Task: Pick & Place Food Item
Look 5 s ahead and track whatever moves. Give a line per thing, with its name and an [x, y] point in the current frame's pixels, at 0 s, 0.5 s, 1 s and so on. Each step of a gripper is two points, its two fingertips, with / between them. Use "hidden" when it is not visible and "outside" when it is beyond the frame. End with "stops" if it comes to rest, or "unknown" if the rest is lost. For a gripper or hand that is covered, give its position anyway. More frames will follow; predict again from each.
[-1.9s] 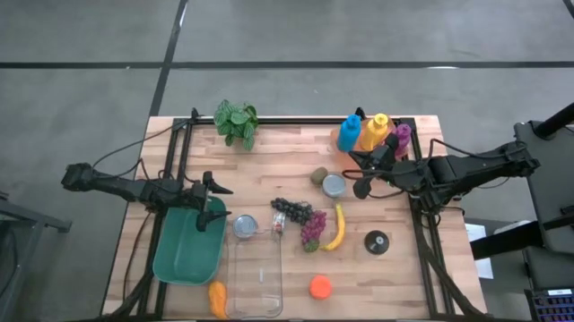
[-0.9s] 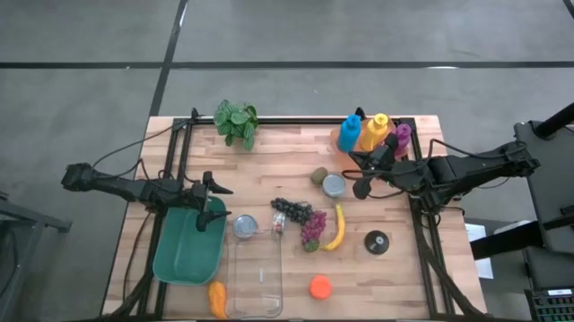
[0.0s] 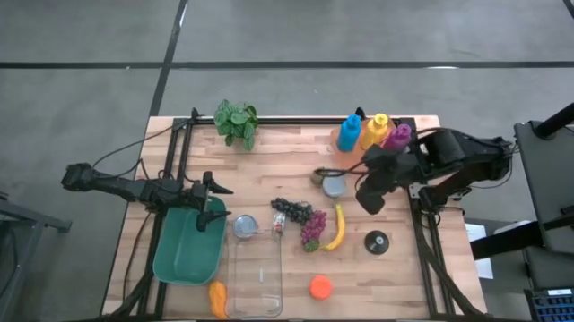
robot's right gripper: [362, 185]/[362, 185] [373, 209]/[373, 209] [388, 234]/[388, 234] [385, 238]/[392, 231] [381, 239]/[390, 230] [374, 246]/[384, 237] [375, 243]/[385, 234] [375, 241]/[385, 232] [375, 244]/[385, 235] stops

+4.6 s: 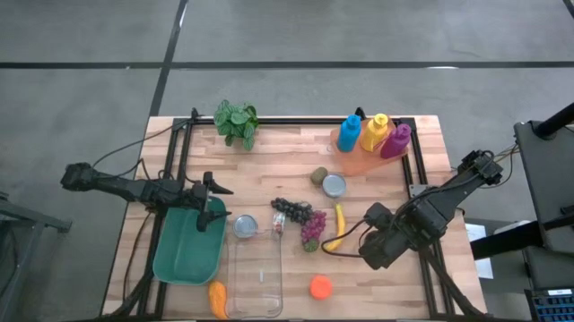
clear bottle with black cap: [374, 242] [374, 242] [374, 242] [374, 242] [374, 242] [374, 242] [374, 242] [375, 239] [375, 227] [373, 204] [369, 178]
robot's right gripper: [374, 245]/[384, 235] [377, 248]/[385, 238] [376, 246]/[384, 237] [378, 244]/[381, 240] [378, 244]/[381, 241] [378, 244]/[381, 241] [378, 243]/[381, 240] [381, 241]/[383, 238] [385, 231]/[387, 228] [382, 208]/[385, 206] [386, 169]/[388, 168]

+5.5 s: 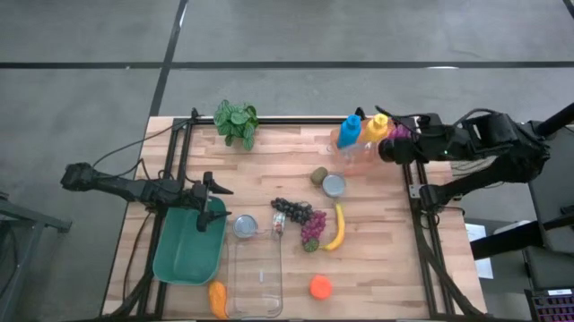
robot's right gripper: [393, 151]/[396, 151] [393, 147]/[396, 147] [393, 149]/[396, 149] [389, 146]/[393, 146] [387, 143]/[390, 144] [383, 141]/[386, 141] [379, 139]/[382, 139] [374, 142]/[377, 141] [370, 144]/[373, 143] stops

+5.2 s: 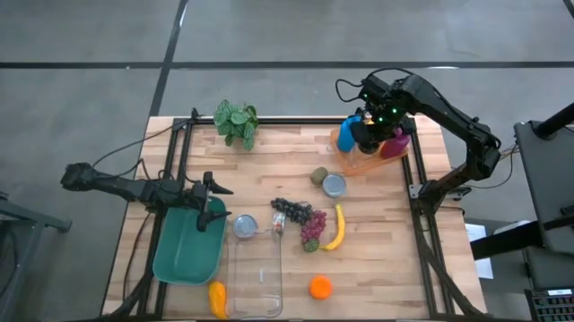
robot's right gripper: [368, 145]/[373, 144] [365, 146]/[370, 145] [364, 143]/[369, 142] [364, 143]/[369, 142] [368, 143]/[373, 142] [368, 158]/[372, 155] [365, 194]/[369, 189] [351, 219]/[354, 214] [341, 236]/[343, 229] [341, 255]/[341, 241] [338, 259]/[337, 245]

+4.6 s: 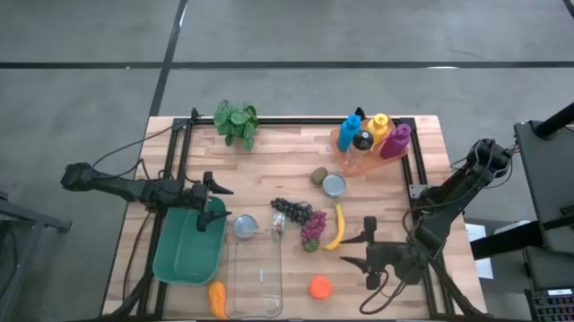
robot's right gripper: [341, 257]/[340, 243] [337, 259]/[336, 245] [336, 263]/[335, 242] [332, 276]/[331, 254] [333, 292]/[329, 269] [329, 294]/[326, 271] [319, 295]/[319, 272] [317, 297]/[319, 274] [319, 294]/[322, 272] [320, 300]/[324, 278] [316, 298]/[320, 277]

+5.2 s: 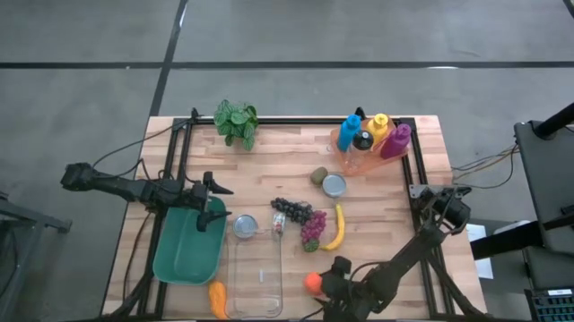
orange can: [316, 284] [316, 284] [315, 284] [314, 284] [314, 284] [311, 279] [303, 257] [289, 254] [273, 257] [261, 257] [265, 255]
robot's right gripper: [314, 298]/[319, 276] [313, 296]/[319, 275] [312, 297]/[317, 276] [312, 295]/[316, 277] [312, 293]/[315, 279] [309, 291]/[312, 276] [303, 268]/[307, 253] [289, 272]/[288, 256] [274, 269]/[273, 252] [263, 264]/[263, 250] [264, 261]/[265, 248]

